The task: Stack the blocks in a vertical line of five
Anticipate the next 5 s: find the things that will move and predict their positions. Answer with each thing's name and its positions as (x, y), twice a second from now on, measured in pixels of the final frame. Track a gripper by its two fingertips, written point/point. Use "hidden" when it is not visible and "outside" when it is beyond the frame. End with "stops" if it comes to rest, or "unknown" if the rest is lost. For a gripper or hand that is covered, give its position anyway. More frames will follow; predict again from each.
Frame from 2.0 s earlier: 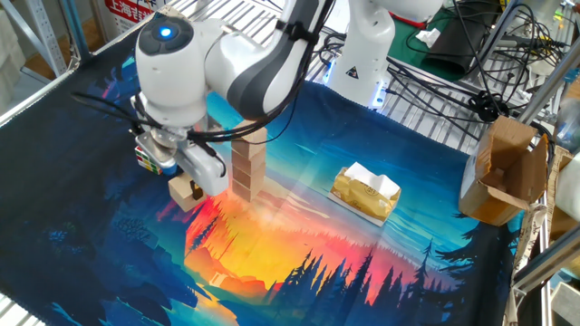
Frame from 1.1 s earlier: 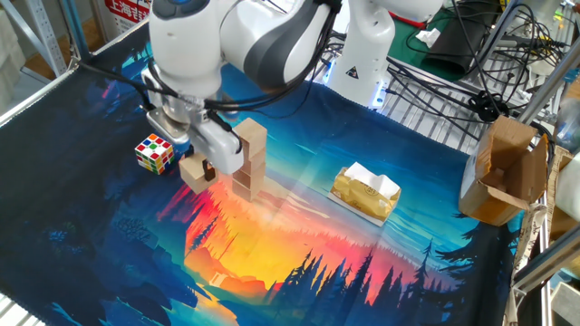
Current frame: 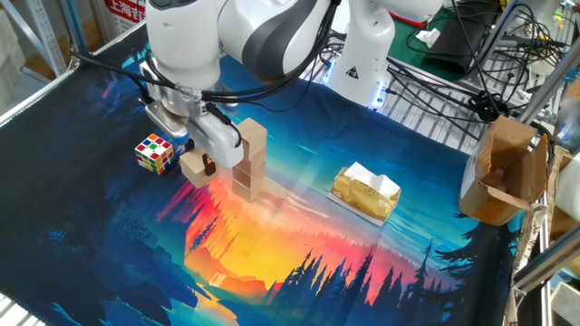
wooden block: (198, 168) (198, 168) (196, 168) (195, 165) (196, 159) (197, 154) (209, 135) (223, 125) (239, 117) (243, 116) (247, 115)
gripper: (193, 157)/(209, 171) (193, 156)/(208, 171) (192, 157)/(208, 171) (189, 157)/(206, 171) (189, 157)/(206, 172) (191, 148)/(208, 162) (197, 131)/(215, 145) (218, 115)/(236, 128) (233, 107)/(252, 120) (236, 107)/(255, 119) (241, 105)/(260, 116)

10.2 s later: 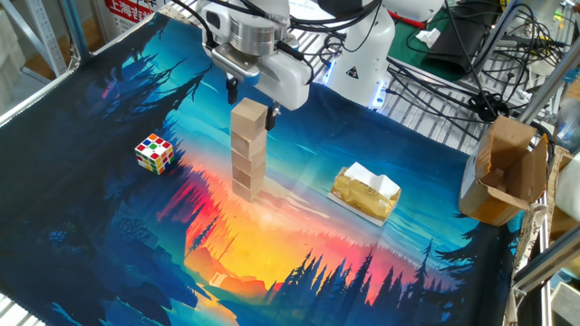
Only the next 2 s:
gripper: (243, 110)/(261, 122) (235, 103)/(268, 126) (233, 95)/(266, 119) (236, 86)/(270, 110) (238, 86)/(274, 108)

